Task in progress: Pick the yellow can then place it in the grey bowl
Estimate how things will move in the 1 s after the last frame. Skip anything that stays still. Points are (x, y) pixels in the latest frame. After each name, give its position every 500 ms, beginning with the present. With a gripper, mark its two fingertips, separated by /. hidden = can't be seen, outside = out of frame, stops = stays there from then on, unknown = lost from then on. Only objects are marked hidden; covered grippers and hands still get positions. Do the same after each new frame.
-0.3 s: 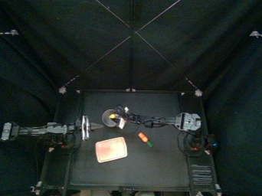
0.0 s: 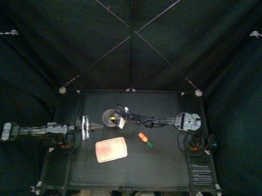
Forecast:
right gripper: (112, 113)/(109, 119) (115, 113)/(112, 121) (130, 118)/(128, 126)

